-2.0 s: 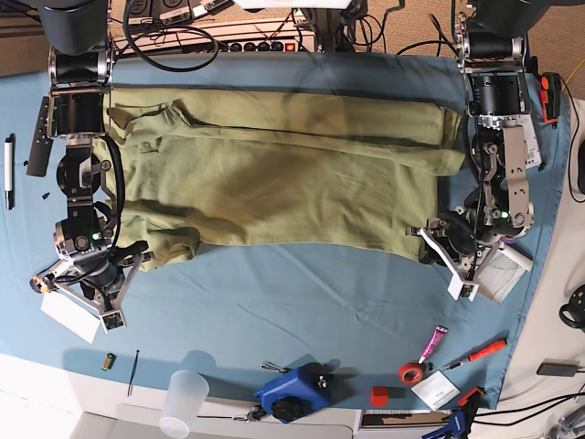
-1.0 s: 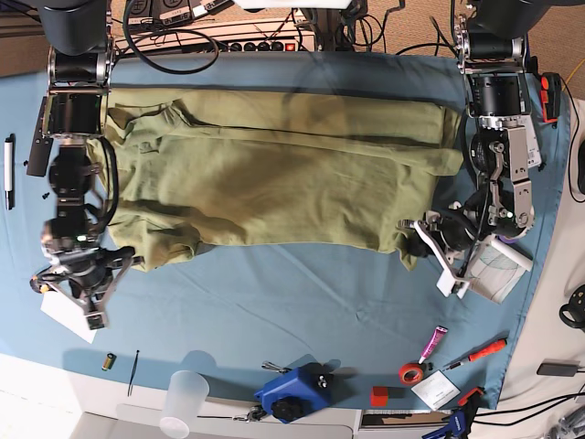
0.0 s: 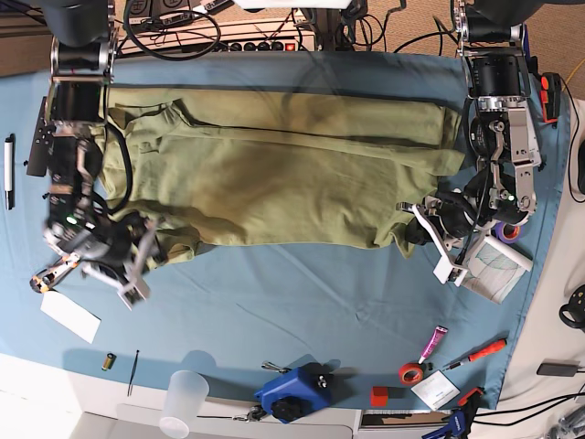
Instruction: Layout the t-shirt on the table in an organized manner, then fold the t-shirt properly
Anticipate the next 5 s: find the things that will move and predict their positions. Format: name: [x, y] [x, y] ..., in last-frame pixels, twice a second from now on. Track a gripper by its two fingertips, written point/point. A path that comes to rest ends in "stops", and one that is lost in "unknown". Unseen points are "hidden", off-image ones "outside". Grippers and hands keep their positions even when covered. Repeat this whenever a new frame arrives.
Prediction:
olive green t-shirt: [267, 169] [267, 169] [267, 169] [267, 169] [267, 170] [267, 169] [264, 161] [262, 152] [261, 148] stops
robot's left gripper: [412, 244]/[410, 244] [412, 244]/[410, 244] [412, 246]/[410, 245] [412, 246]/[410, 245] [412, 246]/[410, 246] [410, 233]/[408, 233] [418, 231]/[417, 231] [440, 220]/[439, 220] [436, 209]/[435, 209] [436, 197]/[434, 196] [443, 181]/[441, 180]
robot's right gripper: [162, 248]/[147, 257] [155, 263]/[139, 271] [154, 248]/[139, 256] [147, 238]/[142, 240] [135, 266]/[134, 267] [127, 233]/[126, 233] [106, 203]/[106, 203] [94, 168]/[93, 168] [109, 161]/[108, 161] [100, 169]/[100, 169] [91, 135]/[90, 135]

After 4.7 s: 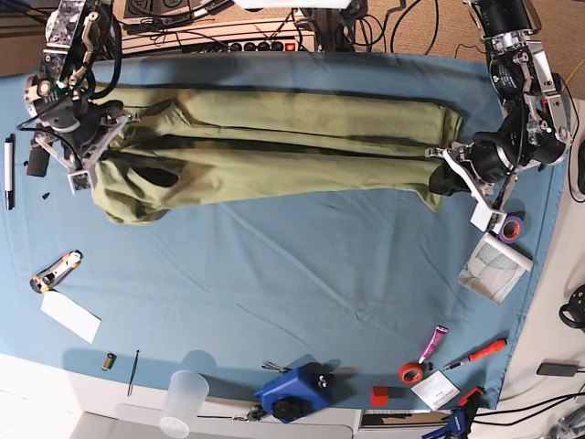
olive green t-shirt: [261, 145] [259, 144] [258, 143] [257, 143] [256, 143] [257, 143] [273, 146] [294, 151] [298, 152] [298, 152] [281, 150]
robot's left gripper: [438, 195]/[436, 195] [443, 174]/[441, 173] [452, 158]/[433, 154] [448, 164]/[429, 162] [439, 160]/[425, 160] [432, 164]/[429, 164] [479, 183]/[476, 183] [491, 184]/[481, 184] [481, 180]/[473, 180] [477, 197]/[473, 197] [436, 186]/[431, 184]
robot's right gripper: [103, 148]/[103, 149] [102, 122]/[101, 122] [124, 109]/[110, 112] [135, 125]/[120, 128] [84, 153]/[69, 154] [66, 148]/[52, 147] stops

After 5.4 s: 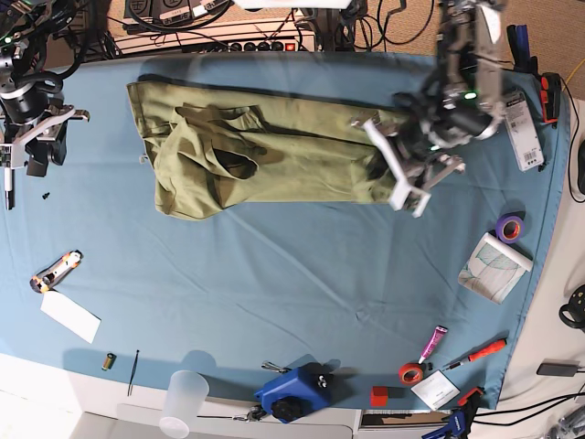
olive green t-shirt: [272, 149] [256, 150] stops
robot's left gripper: [375, 183]/[370, 181] [311, 190]/[306, 188] [297, 196]/[273, 184] [346, 211]/[321, 202] [361, 193]/[341, 185] [314, 164]/[295, 153] [286, 161]/[267, 150] [326, 172]/[306, 164] [343, 158]/[324, 150] [353, 184]/[330, 176] [356, 175]/[334, 167]
robot's right gripper: [66, 153]/[52, 152] [66, 153]/[52, 153] [66, 154]/[52, 153] [66, 154]/[52, 153] [66, 154]/[51, 153] [63, 165]/[48, 164] [63, 165]/[49, 164] [63, 165]/[49, 164] [71, 160]/[53, 161] [103, 156]/[82, 159] [148, 147]/[134, 149]

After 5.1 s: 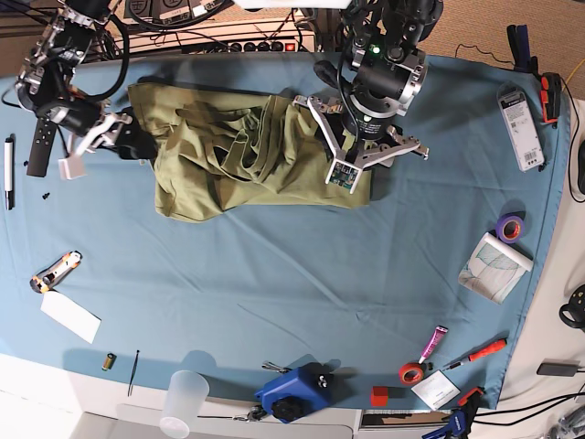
olive green t-shirt: [253, 151] [253, 151] [255, 152] [254, 151] [218, 153] [200, 154] [200, 154] [200, 154] [201, 154] [207, 156] [202, 158]
robot's left gripper: [356, 175]/[334, 166] [356, 175]/[334, 167] [348, 172]/[326, 164] [347, 175]/[325, 166] [347, 175]/[325, 166] [347, 175]/[325, 166] [347, 175]/[325, 166] [346, 177]/[324, 169] stops
robot's right gripper: [158, 146]/[144, 148] [175, 144]/[160, 146] [196, 154]/[179, 156] [189, 149]/[187, 150] [125, 157]/[123, 157] [96, 147]/[81, 148] [83, 149]/[67, 148] [105, 136]/[93, 133] [124, 145]/[114, 143] [154, 155]/[145, 153] [129, 171]/[127, 170]

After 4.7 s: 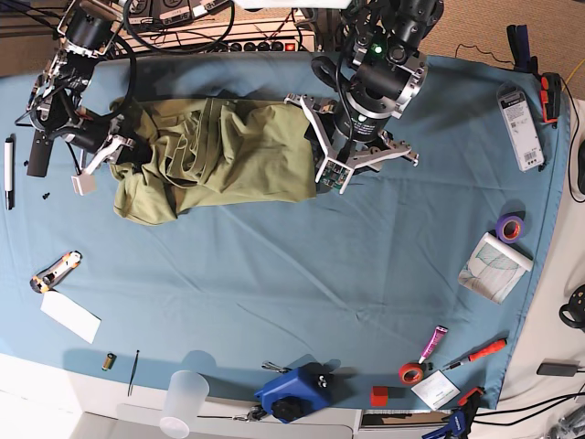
olive green t-shirt: [211, 156] [196, 160] [181, 163] [166, 166] [179, 163] [188, 161] [191, 159] [195, 158] [196, 154] stops
robot's left gripper: [342, 179]/[320, 170] [343, 176]/[322, 166] [419, 188]/[397, 185] [429, 181]/[408, 180] [429, 182]/[408, 180] [429, 182]/[408, 180] [429, 182]/[408, 181] [429, 185]/[408, 184] [408, 188]/[387, 185] [350, 177]/[330, 169] [291, 155]/[268, 142]
robot's right gripper: [159, 157]/[157, 156] [102, 178]/[100, 177] [91, 190]/[87, 191] [162, 177]/[158, 179] [209, 159]/[202, 165] [212, 181]/[195, 196] [138, 213]/[138, 213] [179, 165]/[179, 165] [177, 208]/[177, 208] [199, 189]/[198, 190] [151, 221]/[150, 221]

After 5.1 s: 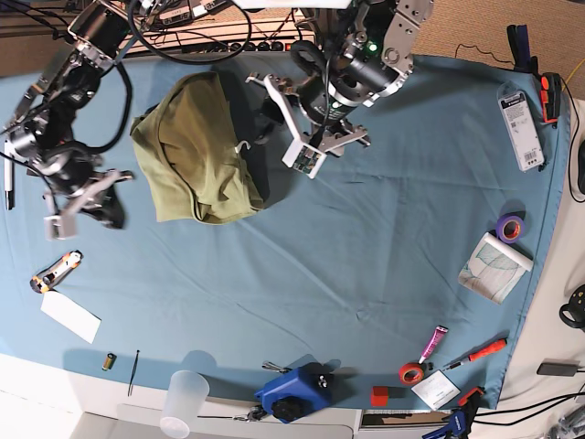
olive green t-shirt: [194, 153] [194, 153] [194, 153] [193, 153] [191, 152] [185, 152] [185, 159] [187, 158] [192, 172] [238, 190] [276, 172]
robot's left gripper: [289, 161]/[259, 146] [269, 154]/[241, 145] [251, 160]/[223, 151] [261, 173]/[217, 158] [257, 154]/[215, 147] [233, 151]/[194, 144] [235, 177]/[205, 172] [222, 163]/[216, 161] [217, 184]/[210, 182] [261, 204]/[254, 201] [299, 187]/[295, 181]
robot's right gripper: [126, 216]/[126, 216] [86, 178]/[85, 178] [86, 168]/[86, 168] [86, 168]/[86, 168] [89, 169]/[88, 169] [90, 167]/[89, 167] [92, 165]/[92, 165] [92, 167]/[91, 167] [92, 167]/[91, 167] [91, 172]/[90, 172] [91, 173]/[91, 173]

